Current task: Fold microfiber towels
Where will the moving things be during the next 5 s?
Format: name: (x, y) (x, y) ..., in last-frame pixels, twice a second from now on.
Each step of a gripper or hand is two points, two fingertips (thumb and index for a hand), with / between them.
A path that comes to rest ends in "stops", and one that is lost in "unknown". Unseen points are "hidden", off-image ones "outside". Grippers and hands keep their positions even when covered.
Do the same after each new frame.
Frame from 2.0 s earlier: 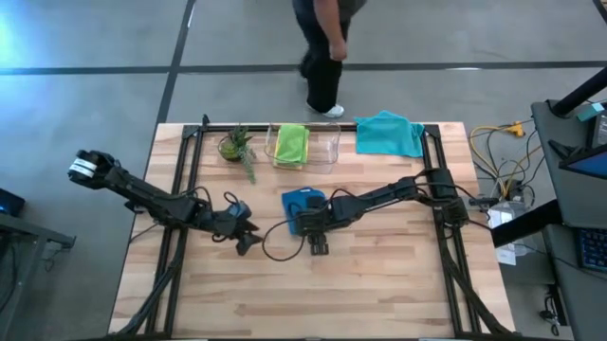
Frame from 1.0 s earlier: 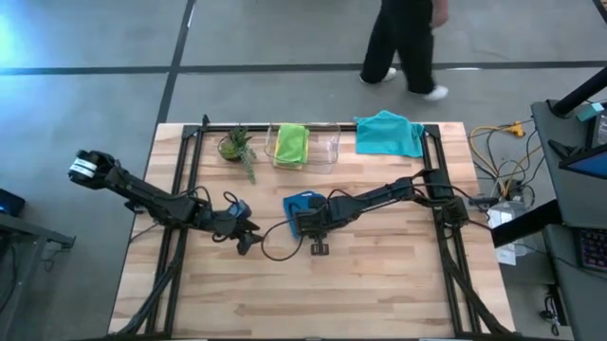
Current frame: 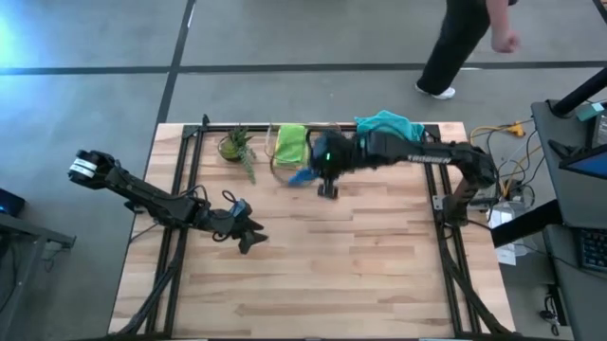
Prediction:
blue towel: (313, 165) (317, 154) (320, 145) (321, 144) (321, 144) (320, 147) (318, 152) (317, 156) (319, 158) stops
passerby's hand: (518, 43)/(512, 51) (542, 22)/(536, 29) (561, 6)/(555, 11) outside outside outside outside outside outside outside outside
robot's right gripper: (315, 172)/(315, 172) (318, 124)/(318, 124) (318, 143)/(318, 143) (322, 120)/(322, 120) (325, 117)/(325, 117) (324, 153)/(324, 153) (313, 164)/(314, 161) (315, 158)/(316, 155) (314, 170)/(314, 170) (320, 161)/(320, 161) (329, 172)/(329, 172)

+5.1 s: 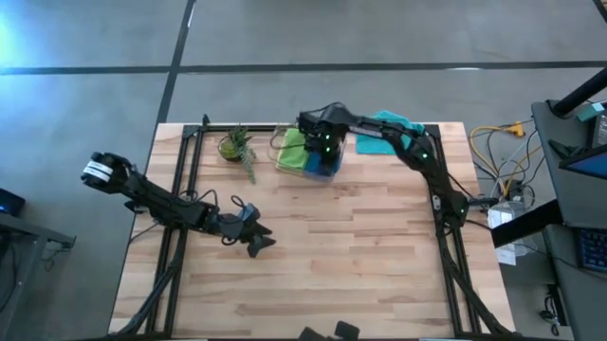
teal towel: (389, 135) (390, 136) (391, 136) (392, 136) (378, 168) (365, 199) (353, 226) (347, 236) (338, 241) (337, 241) (324, 205)
robot's left gripper: (271, 234)/(276, 242) (277, 228)/(279, 238) (277, 186)/(280, 195) (271, 163)/(275, 169) (274, 170)/(276, 178) (285, 185)/(284, 198) (323, 207)/(321, 222) (340, 229)/(335, 244) (325, 230)/(322, 244) (316, 238)/(316, 239) (293, 188)/(293, 188)
robot's right gripper: (329, 168)/(329, 168) (347, 138)/(347, 138) (360, 151)/(361, 149) (358, 151)/(362, 145) (364, 141)/(364, 141) (372, 164)/(372, 164) (352, 212)/(352, 212) (336, 232)/(336, 232) (341, 228)/(341, 228) (343, 227)/(343, 227) (357, 192)/(357, 192)

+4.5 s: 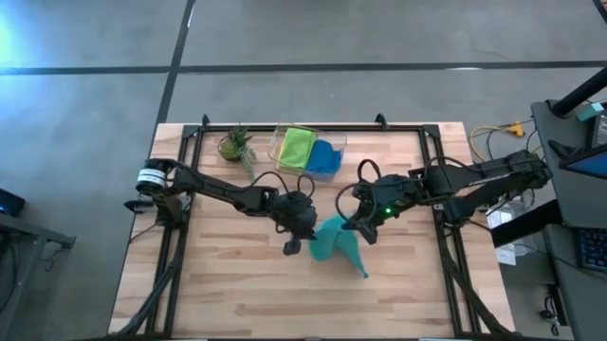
teal towel: (337, 241) (324, 205) (311, 169) (315, 169) (320, 170) (320, 189) (314, 236) (314, 255) (315, 254) (314, 251) (314, 249)
robot's left gripper: (316, 238)/(316, 239) (293, 188)/(293, 188) (290, 152)/(290, 152) (282, 186)/(282, 186) (289, 171)/(289, 171) (278, 169)/(278, 169) (266, 273)/(266, 273) (272, 282)/(272, 282) (281, 253)/(281, 253) (283, 231)/(283, 231) (282, 223)/(282, 228)
robot's right gripper: (343, 227)/(343, 227) (357, 192)/(357, 192) (358, 166)/(358, 166) (365, 176)/(365, 176) (365, 173)/(365, 173) (359, 187)/(359, 187) (348, 276)/(348, 276) (351, 292)/(351, 292) (355, 271)/(355, 271) (351, 248)/(351, 248) (357, 238)/(358, 236)

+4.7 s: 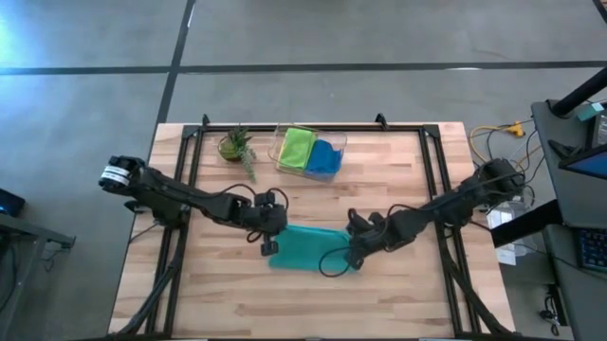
teal towel: (313, 249) (315, 249) (317, 248) (319, 248) (319, 248) (319, 248) (322, 249) (332, 250) (341, 251) (347, 251) (348, 251)
robot's left gripper: (284, 228)/(284, 228) (279, 216)/(281, 225) (272, 238)/(276, 245) (271, 237)/(277, 242) (279, 246)/(284, 250) (280, 249)/(280, 249) (292, 240)/(292, 240) (318, 241)/(318, 241) (348, 250)/(348, 250) (350, 248)/(352, 251) (351, 240)/(354, 245)
robot's right gripper: (351, 244)/(351, 244) (355, 234)/(358, 229) (324, 252)/(327, 244) (314, 258)/(316, 252) (317, 261)/(319, 256) (319, 265)/(321, 261) (319, 264)/(321, 260) (344, 255)/(346, 251) (374, 259)/(376, 254) (377, 260)/(379, 255) (369, 258)/(372, 253)

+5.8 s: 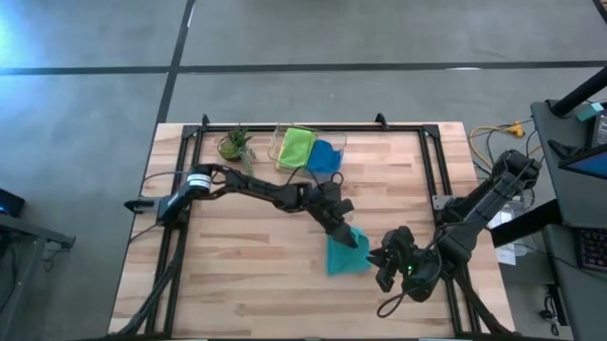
robot's left gripper: (352, 244)/(357, 249) (335, 241)/(340, 249) (285, 233)/(288, 245) (266, 246)/(273, 253) (262, 247)/(270, 253) (264, 245)/(271, 251) (272, 244)/(278, 250) (333, 239)/(333, 252) (344, 235)/(345, 248) (342, 241)/(342, 247) (335, 245)/(335, 245)
robot's right gripper: (367, 257)/(369, 253) (363, 248)/(365, 244) (341, 249)/(342, 244) (337, 250)/(337, 242) (337, 247)/(337, 245) (352, 254)/(352, 254) (367, 265)/(367, 261) (368, 260)/(371, 250) (365, 270)/(368, 261) (362, 264)/(364, 258) (359, 256)/(362, 250)

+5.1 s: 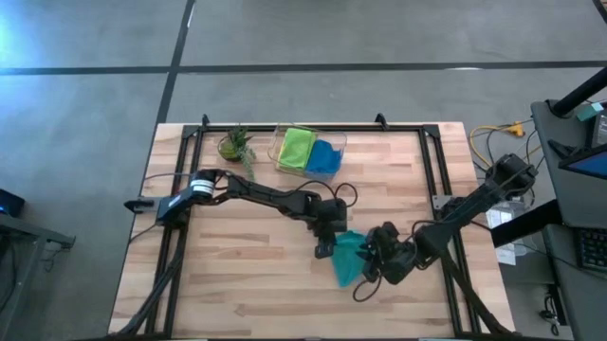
teal towel: (353, 258) (346, 252) (338, 248) (333, 245) (327, 242) (326, 245) (326, 244) (327, 239) (327, 235) stops
robot's left gripper: (335, 245)/(335, 245) (328, 238)/(328, 238) (314, 229)/(314, 229) (308, 224)/(308, 227) (307, 217)/(309, 224) (307, 217)/(309, 224) (313, 222)/(315, 228) (318, 216)/(318, 217) (316, 215)/(316, 215) (319, 211)/(319, 211) (310, 219)/(310, 219)
robot's right gripper: (357, 252)/(359, 247) (357, 254)/(359, 249) (357, 256)/(360, 252) (342, 229)/(348, 223) (340, 226)/(345, 217) (338, 227)/(338, 227) (332, 232)/(332, 232) (331, 235)/(331, 235) (332, 236)/(332, 236) (328, 238)/(328, 238) (325, 228)/(325, 228)

